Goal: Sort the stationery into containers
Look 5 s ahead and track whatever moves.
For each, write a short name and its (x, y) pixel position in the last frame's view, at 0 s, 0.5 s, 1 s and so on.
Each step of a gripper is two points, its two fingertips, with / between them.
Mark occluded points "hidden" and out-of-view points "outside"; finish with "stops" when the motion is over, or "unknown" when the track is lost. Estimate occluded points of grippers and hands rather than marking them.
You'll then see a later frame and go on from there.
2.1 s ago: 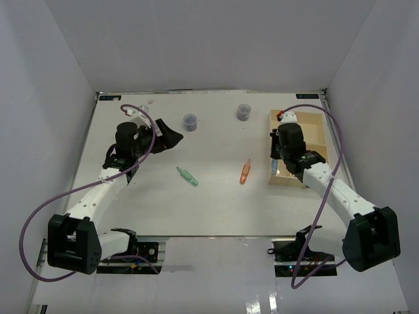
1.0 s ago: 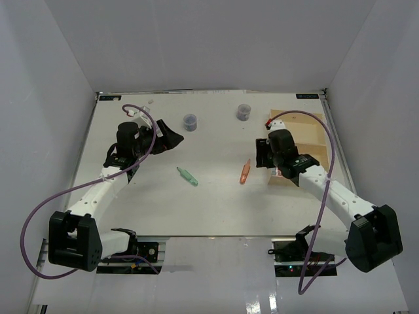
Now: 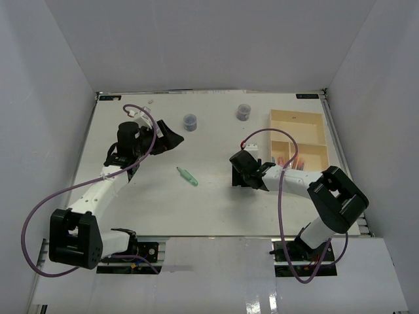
robot's left gripper: (168, 142)/(182, 138) (168, 144)/(183, 139) (169, 144)/(183, 139) (169, 145)/(183, 140) (170, 145)/(184, 140) (178, 147)/(190, 143) (198, 151)/(209, 148) (201, 137)/(211, 133) (206, 135)/(216, 131) (209, 135)/(218, 131) (212, 134)/(221, 131)
robot's right gripper: (237, 180)/(251, 180) (241, 179)/(250, 179) (244, 179)/(254, 180) (243, 178)/(252, 178) (246, 179)/(250, 178) (231, 156)/(236, 154) (221, 154)/(226, 151) stops

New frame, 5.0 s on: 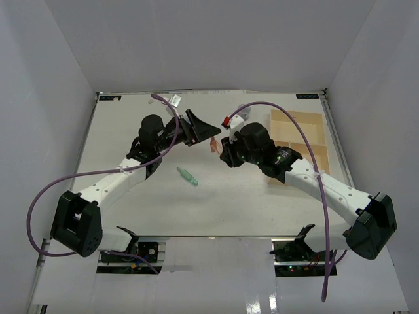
orange highlighter: (217, 148) (217, 143) (219, 137) (215, 133) (213, 132) (213, 133) (214, 134) (214, 135) (214, 135) (216, 137) (218, 141)
robot's left gripper: (212, 133)/(220, 130) (206, 133)/(215, 131) (198, 153)/(209, 150) (202, 153)/(213, 148) (202, 144)/(213, 137) (200, 140)/(211, 133) (198, 138)/(209, 132) (196, 137)/(208, 131) (195, 134)/(207, 129) (195, 134)/(208, 129) (184, 134)/(199, 130)
robot's right gripper: (221, 157)/(225, 154) (224, 159)/(228, 156) (222, 149)/(226, 146) (217, 141)/(221, 138) (216, 142)/(220, 139) (217, 143)/(221, 140) (217, 145)/(221, 142) (217, 145)/(221, 142) (218, 146)/(222, 143) (217, 146)/(221, 143) (220, 150)/(224, 145)

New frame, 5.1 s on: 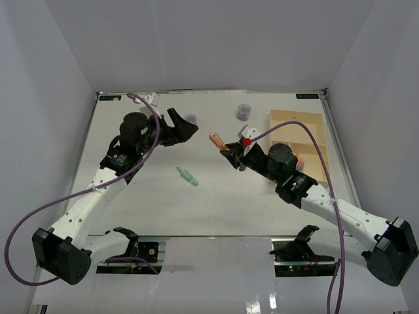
orange highlighter: (218, 142) (215, 141) (213, 143) (212, 142) (211, 143) (212, 144) (213, 143) (222, 143) (238, 144) (254, 145) (263, 145)
robot's left gripper: (181, 130)/(197, 127) (199, 128)/(209, 127) (204, 132)/(211, 132) (206, 133)/(211, 133) (207, 135)/(209, 135) (208, 136)/(210, 136) (209, 135)/(211, 135) (209, 135)/(212, 135) (206, 137)/(217, 137) (189, 124)/(206, 125) (164, 144)/(184, 142)
robot's right gripper: (220, 150)/(224, 146) (218, 147)/(221, 142) (215, 150)/(218, 145) (215, 148)/(218, 143) (214, 149)/(217, 144) (214, 149)/(217, 145) (215, 147)/(218, 142) (215, 147)/(218, 142) (213, 142)/(216, 137) (234, 151)/(238, 147) (274, 157)/(279, 157)

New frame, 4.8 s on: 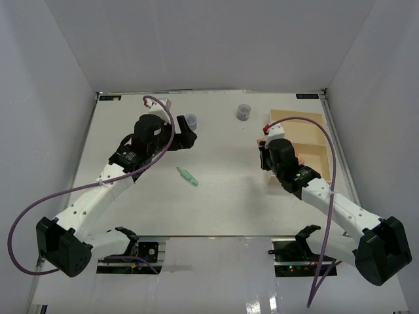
orange highlighter: (263, 145) hidden hidden hidden (282, 166) stops
green highlighter: (188, 177) (188, 177) (188, 177) (188, 177) (188, 177) (187, 176) (187, 176) (186, 175) (191, 169) (196, 158) (198, 155)
robot's left gripper: (175, 136)/(195, 135) (160, 147)/(181, 145) (158, 146)/(179, 145) (156, 146)/(176, 143) (152, 147)/(172, 143) (150, 147)/(170, 142) (149, 147)/(169, 142) (149, 147)/(169, 142) (151, 147)/(170, 142) (164, 150)/(181, 145) (180, 146)/(193, 139)
robot's right gripper: (262, 155)/(266, 154) (278, 162)/(283, 162) (276, 164)/(287, 165) (235, 156)/(250, 148) (194, 184)/(204, 169) (190, 189)/(198, 177) (192, 188)/(197, 180) (194, 184)/(197, 181) (199, 178)/(201, 175) (204, 167)/(207, 164) (206, 167)/(209, 163)

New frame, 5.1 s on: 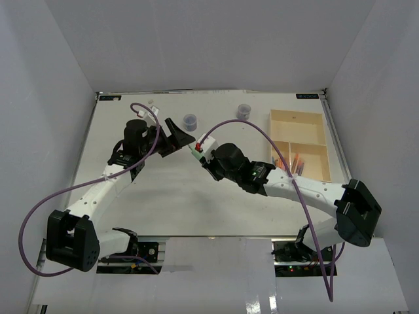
robot's left gripper: (181, 145)/(194, 138) (186, 144)/(196, 135) (188, 143)/(196, 134) (188, 140)/(195, 131) (188, 140)/(195, 132) (187, 146)/(194, 139) (190, 143)/(194, 139) (193, 142)/(195, 141) (193, 141)/(194, 140) (192, 139)/(195, 138) (193, 137)/(197, 135)

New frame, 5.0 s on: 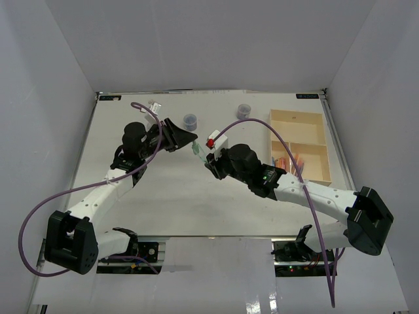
green highlighter: (200, 152) (200, 152) (202, 155) (204, 152) (206, 150) (211, 143) (215, 122) (216, 135) (212, 141) stops
robot's left gripper: (193, 137)/(197, 135) (200, 140)/(204, 139) (204, 144)/(208, 143) (205, 150)/(210, 148) (205, 145)/(211, 144) (190, 129)/(199, 128) (185, 130)/(196, 129) (188, 118)/(198, 119) (200, 120)/(208, 123) (203, 127)/(208, 129) (202, 129)/(207, 130)
robot's right gripper: (205, 164)/(209, 160) (206, 164)/(209, 160) (207, 166)/(211, 163) (210, 162)/(213, 159) (210, 162)/(214, 159) (215, 155)/(218, 151) (218, 133)/(222, 130) (220, 145)/(223, 141) (216, 151)/(219, 146) stops

